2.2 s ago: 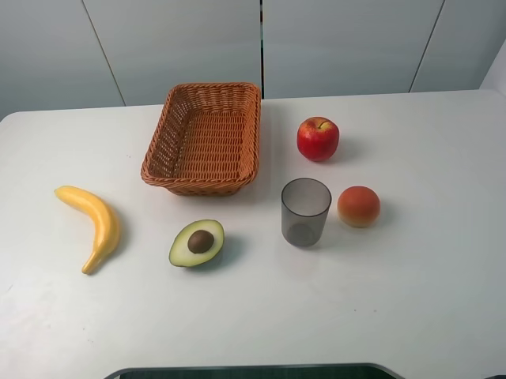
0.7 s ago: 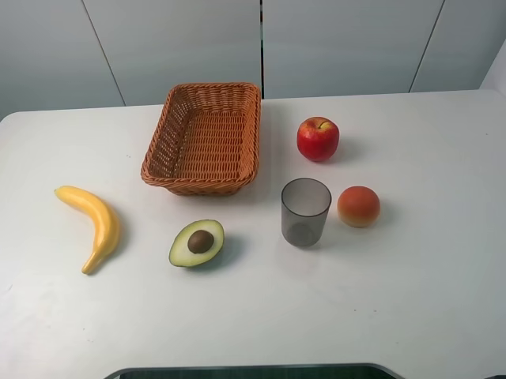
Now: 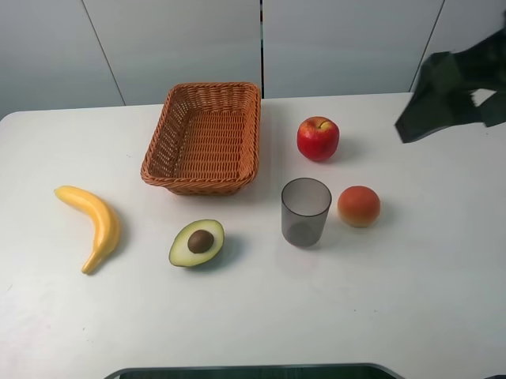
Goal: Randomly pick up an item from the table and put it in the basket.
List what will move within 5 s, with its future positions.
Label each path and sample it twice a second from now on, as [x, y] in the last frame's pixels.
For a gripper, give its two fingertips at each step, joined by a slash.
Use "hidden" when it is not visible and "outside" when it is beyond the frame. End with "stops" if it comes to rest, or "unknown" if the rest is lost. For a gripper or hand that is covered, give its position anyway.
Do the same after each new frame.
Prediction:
halved avocado with pit: [197, 243] [197, 243] [197, 243] [197, 243] [197, 243] [197, 243] [197, 243] [197, 245] [193, 247] [191, 233] [199, 175]
black two-finger gripper: [403, 141]/[487, 126] [321, 175]/[402, 167] [238, 208]/[318, 208] [172, 234]/[249, 240] [173, 229]/[243, 237] [173, 227]/[237, 237] [171, 236]/[231, 246] [174, 242]/[224, 250] [170, 245]/[220, 251] [167, 233]/[219, 234] [172, 181]/[227, 168]

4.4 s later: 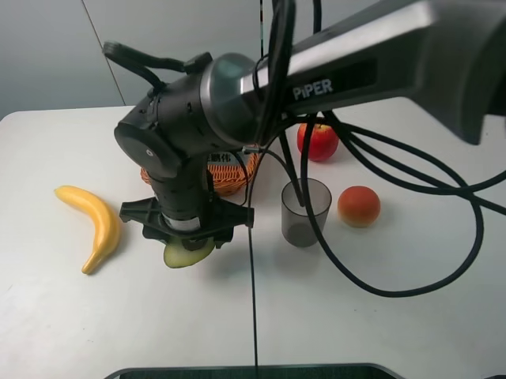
halved avocado with pit: [190, 245] [197, 187] [201, 135] [200, 103] [203, 128] [192, 134] [188, 138] [189, 143] stops
black two-finger gripper: [166, 243]/[217, 247] [171, 191]/[226, 181] [175, 143]/[228, 125] [179, 108]/[223, 92] [184, 134]/[223, 116] [173, 122]/[234, 98] [234, 114]/[306, 92] [324, 110]/[400, 94] [442, 102]/[504, 88] outside outside

